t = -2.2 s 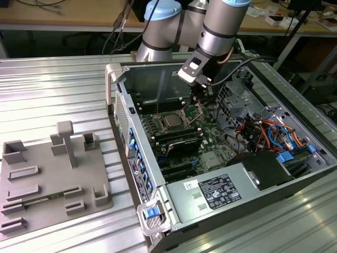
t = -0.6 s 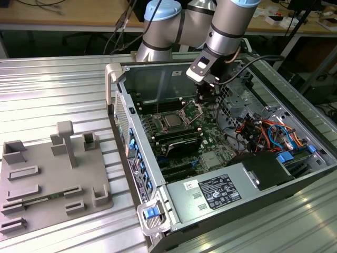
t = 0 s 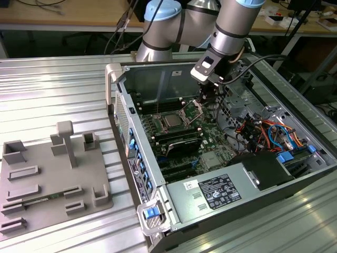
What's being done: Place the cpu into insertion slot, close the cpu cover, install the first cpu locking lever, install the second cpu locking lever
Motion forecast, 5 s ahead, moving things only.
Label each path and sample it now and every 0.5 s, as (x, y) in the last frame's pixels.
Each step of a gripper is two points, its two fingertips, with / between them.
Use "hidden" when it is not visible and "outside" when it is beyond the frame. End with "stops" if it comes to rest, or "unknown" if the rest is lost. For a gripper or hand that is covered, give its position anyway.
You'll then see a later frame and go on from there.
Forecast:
metal CPU socket cover: (192, 112) (192, 112) (192, 112) (191, 112) (191, 111) (189, 111) (188, 110) (184, 113) (181, 115) (177, 118) (174, 120)
metal CPU locking lever: (195, 119) (195, 119) (195, 119) (195, 118) (194, 118) (194, 117) (193, 116) (190, 116) (188, 116) (186, 116) (184, 116)
gripper: (202, 101)/(202, 101) (206, 100)/(206, 100) (206, 103)/(205, 102) (203, 104)/(203, 104) (201, 105)/(201, 105) (199, 105)/(198, 105) (197, 105)/(196, 105) (190, 106)/(190, 106) (189, 107)/(189, 107) (187, 107)/(187, 107) (182, 108)/(182, 108)

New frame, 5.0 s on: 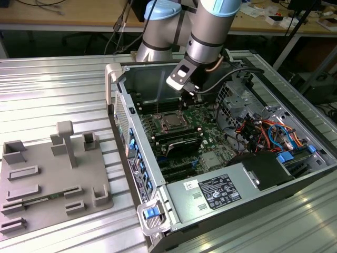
metal CPU locking lever: (184, 116) (182, 117) (181, 117) (180, 118) (178, 120) (178, 121) (177, 123) stops
gripper: (182, 108)/(182, 108) (178, 109)/(178, 109) (176, 110)/(176, 110) (175, 111)/(175, 111) (170, 113)/(170, 113) (168, 115)/(168, 115) (166, 117)/(166, 117) stops

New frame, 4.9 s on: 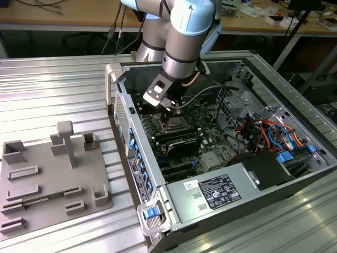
gripper: (165, 118)/(165, 118) (165, 118)/(165, 118) (169, 117)/(169, 117) (171, 117)/(171, 117) (171, 117)/(171, 117) (172, 117)/(171, 117) (172, 116)/(172, 116) (172, 115)/(172, 115) (173, 113)/(173, 113) (174, 109)/(174, 109) (174, 108)/(174, 107)

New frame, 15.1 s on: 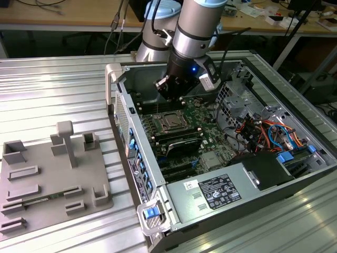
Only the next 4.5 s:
metal CPU locking lever: (157, 105) (157, 105) (157, 105) (157, 105) (157, 105) (157, 105) (160, 106) (162, 106) (164, 107) (166, 107)
gripper: (171, 105)/(171, 105) (168, 105)/(168, 106) (163, 106)/(163, 106) (158, 106)/(158, 106) (157, 104)/(157, 104) (157, 104)/(157, 104) (156, 103)/(156, 103) (156, 103)/(156, 103) (157, 103)/(157, 103) (162, 102)/(161, 102)

